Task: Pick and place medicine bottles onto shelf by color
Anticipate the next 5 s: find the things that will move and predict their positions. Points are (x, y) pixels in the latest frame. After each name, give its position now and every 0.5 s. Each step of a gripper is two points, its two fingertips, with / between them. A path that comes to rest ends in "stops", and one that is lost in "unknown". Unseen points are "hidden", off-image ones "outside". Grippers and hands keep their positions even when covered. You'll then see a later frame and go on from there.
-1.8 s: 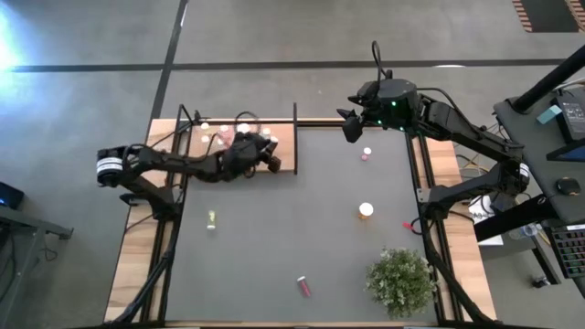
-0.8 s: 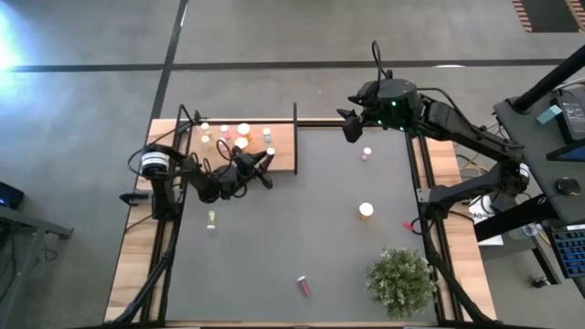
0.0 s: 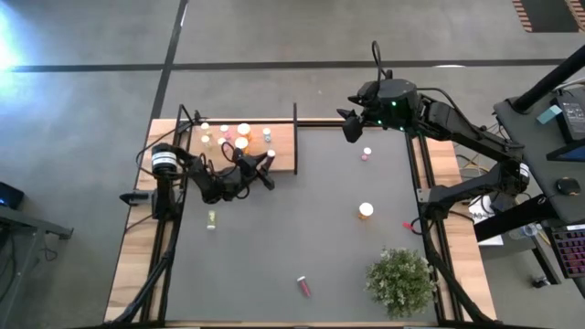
robot's left gripper: (270, 153)/(273, 156) (269, 152)/(273, 154) (268, 151)/(271, 153) (267, 150)/(272, 153) (265, 149)/(270, 152) (264, 147)/(269, 150) (264, 147)/(270, 151) (263, 142)/(269, 146) (265, 135)/(271, 140) (259, 138)/(265, 142) (257, 146)/(267, 151)

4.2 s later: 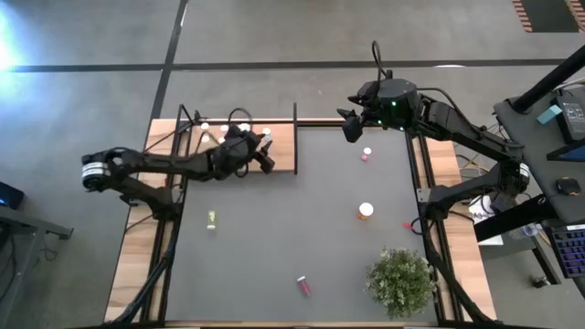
robot's left gripper: (266, 135)/(272, 140) (258, 141)/(265, 145) (258, 145)/(268, 151) (259, 143)/(268, 149) (259, 148)/(268, 154) (260, 148)/(268, 152) (261, 147)/(266, 150) (263, 142)/(268, 145) stops

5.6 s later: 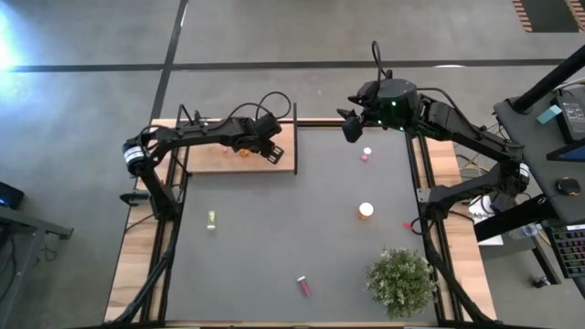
robot's left gripper: (263, 143)/(268, 147) (265, 142)/(270, 146) (263, 140)/(271, 145) (262, 130)/(271, 136) (269, 131)/(278, 138) (300, 142)/(309, 149) (310, 182)/(319, 188) (258, 215)/(269, 221) (219, 218)/(231, 222) (209, 222)/(220, 223) (212, 224)/(222, 223)

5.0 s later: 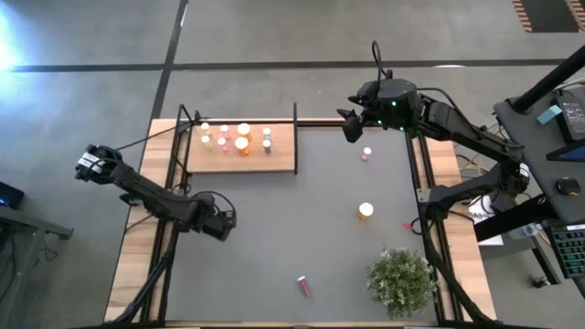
robot's left gripper: (212, 224)/(222, 223) (215, 221)/(223, 220) (226, 223)/(232, 222) (245, 228)/(250, 228) (256, 232)/(262, 231) (261, 225)/(269, 229) (268, 221)/(261, 229) (263, 228)/(254, 231) (264, 224)/(255, 228) (262, 223)/(257, 228) (264, 223)/(260, 228)

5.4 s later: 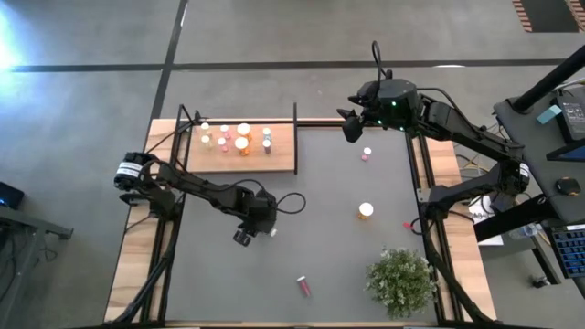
yellow medicine bottle with white cap: (267, 228) hidden hidden hidden hidden hidden hidden (272, 164) (260, 163) (239, 161) (219, 158)
robot's left gripper: (266, 222)/(261, 230) (271, 221)/(266, 230) (274, 225)/(269, 234) (275, 229)/(270, 238) (274, 231)/(272, 234) (288, 216)/(287, 221) (294, 185)/(297, 191) (288, 164)/(292, 168) (256, 154)/(261, 158) (236, 152)/(241, 154) (217, 151)/(223, 152)

